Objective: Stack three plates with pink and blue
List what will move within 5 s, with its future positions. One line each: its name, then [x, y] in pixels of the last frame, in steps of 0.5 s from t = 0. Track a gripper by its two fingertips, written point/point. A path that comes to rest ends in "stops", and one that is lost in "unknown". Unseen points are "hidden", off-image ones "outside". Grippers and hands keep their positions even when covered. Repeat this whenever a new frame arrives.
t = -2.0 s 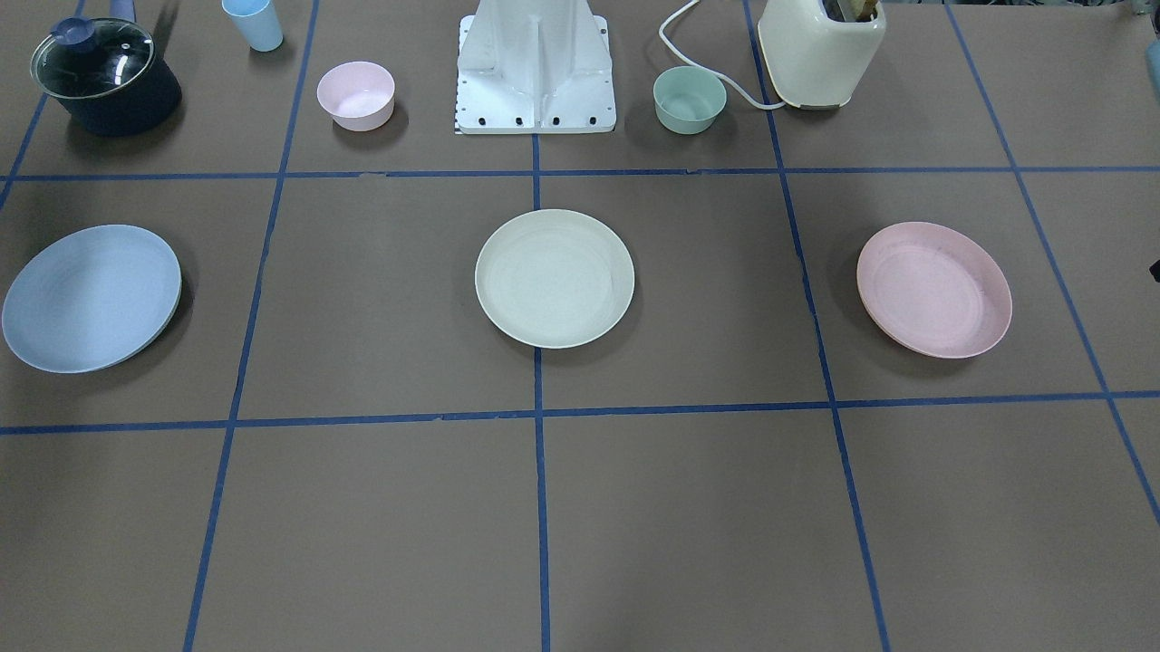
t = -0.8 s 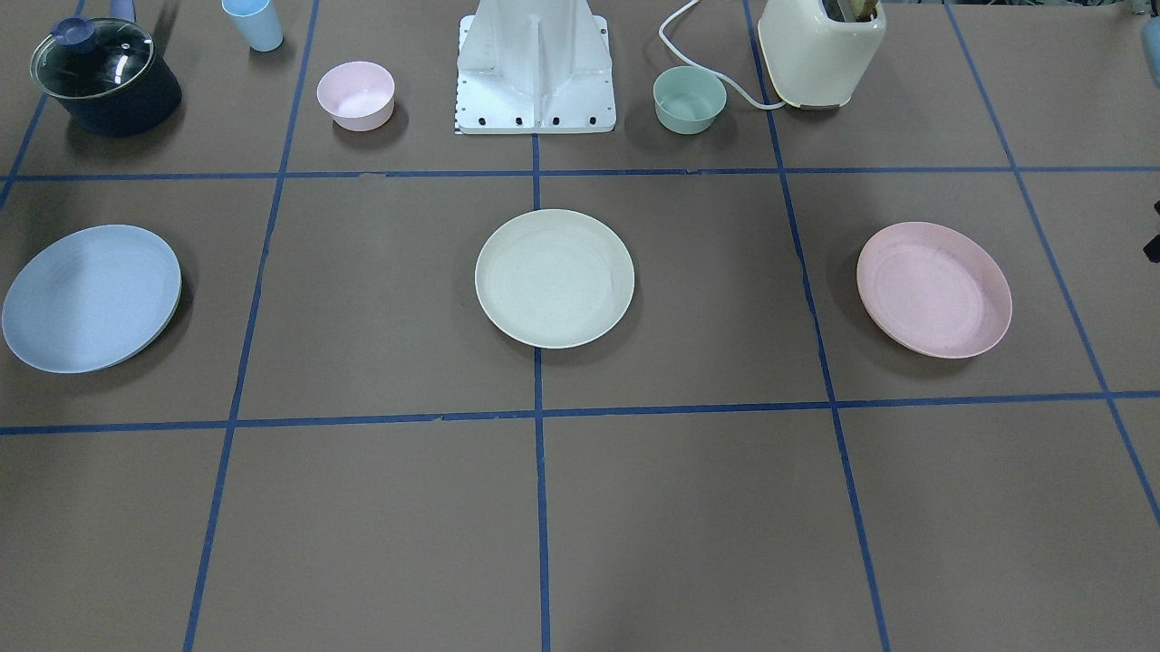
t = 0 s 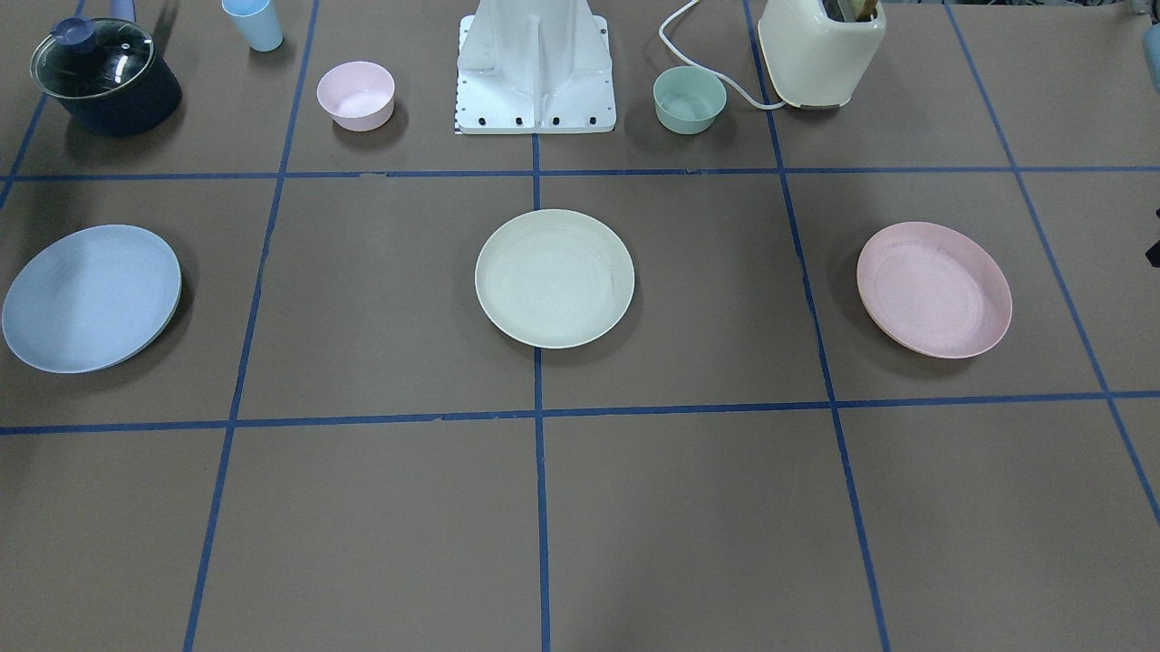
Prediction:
blue plate: [92, 299] [92, 299] [92, 299] [92, 299] [92, 299] [92, 299] [92, 299] [98, 297] [107, 294] [121, 296] [135, 300]
robot's left gripper: outside/[1150, 264] outside/[1150, 264] outside/[1149, 259] outside/[1148, 258] outside/[1147, 255] outside/[1143, 251] outside/[1140, 245] outside/[1138, 238] outside/[1136, 231] outside/[1132, 235] [1128, 283]/[1062, 271]
robot's right gripper: outside outside outside outside outside outside outside outside outside outside [9, 323]/[5, 324]

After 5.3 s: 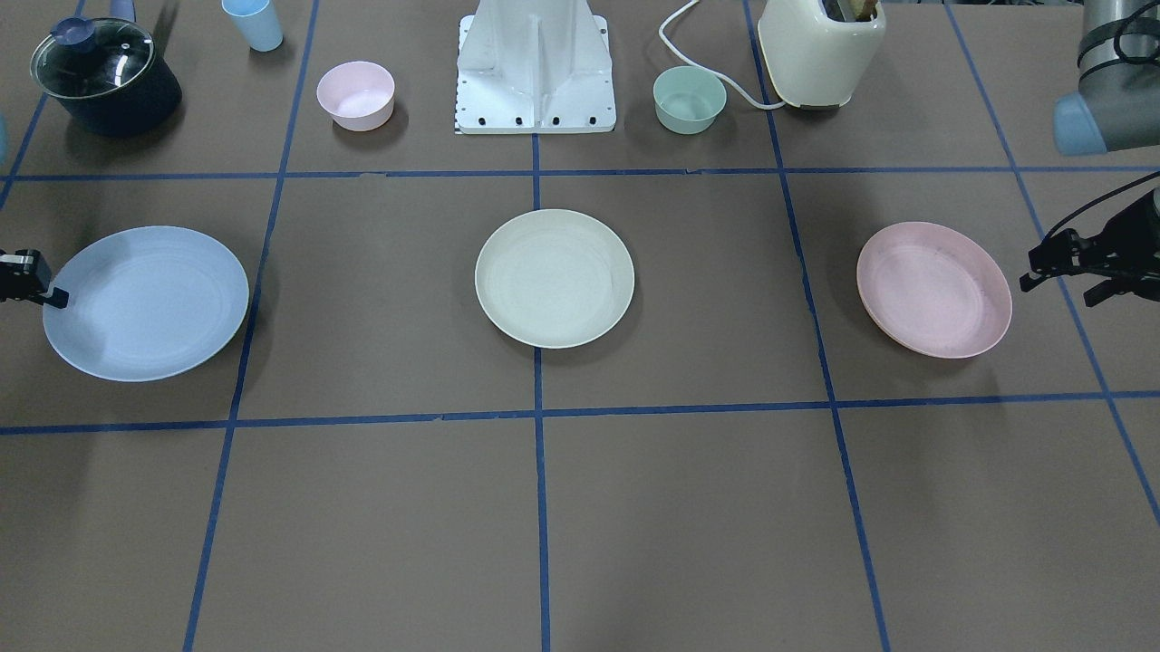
blue plate: [145, 302] [151, 297] [158, 292] [163, 288] [165, 288] [166, 288] [170, 286] [174, 283] [242, 290] [311, 297] [419, 287]
pink plate: [935, 290] [933, 289] [930, 288] [908, 285] [804, 272] [700, 258] [621, 252] [554, 250] [553, 260] [553, 270] [553, 275]
robot's left gripper: [1077, 302]/[1018, 289] [1045, 313]/[992, 299] [1006, 310]/[971, 299] [981, 304]/[975, 303] [943, 301]/[940, 301] [805, 271]/[803, 271] [642, 243]/[639, 242] [617, 254]/[614, 253] [624, 258]/[602, 255] [664, 243]/[633, 236] [779, 257]/[749, 248]
robot's right gripper: [16, 321]/[12, 321] [21, 316]/[17, 317] [28, 306]/[24, 307] [35, 300]/[32, 301] [37, 297]/[33, 298] [37, 299]/[34, 300] [42, 300]/[38, 300] [46, 297]/[43, 298] [47, 297]/[44, 298] [124, 304]/[121, 304] [337, 285]/[333, 285]

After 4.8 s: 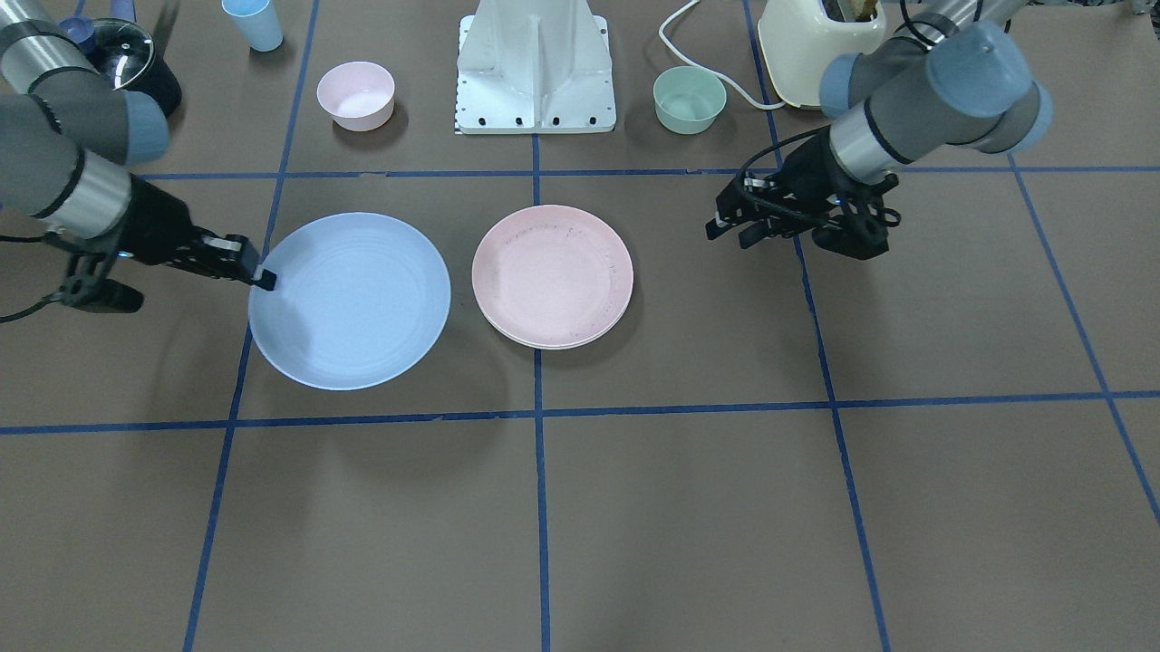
blue plate: [350, 301] [505, 270] [545, 262] [552, 265] stops
robot's left gripper: [728, 249]/[697, 240] [809, 264]/[779, 255] [817, 266]/[786, 257] [817, 266]/[785, 257] [856, 273]/[822, 260] [1028, 284]/[986, 265] outside/[1150, 266] outside outside outside outside
robot's right gripper: [239, 299]/[235, 299] [422, 260]/[418, 260] [459, 249]/[456, 249] [471, 251]/[446, 250] [379, 288]/[328, 282] [105, 326]/[44, 328] outside outside outside outside outside

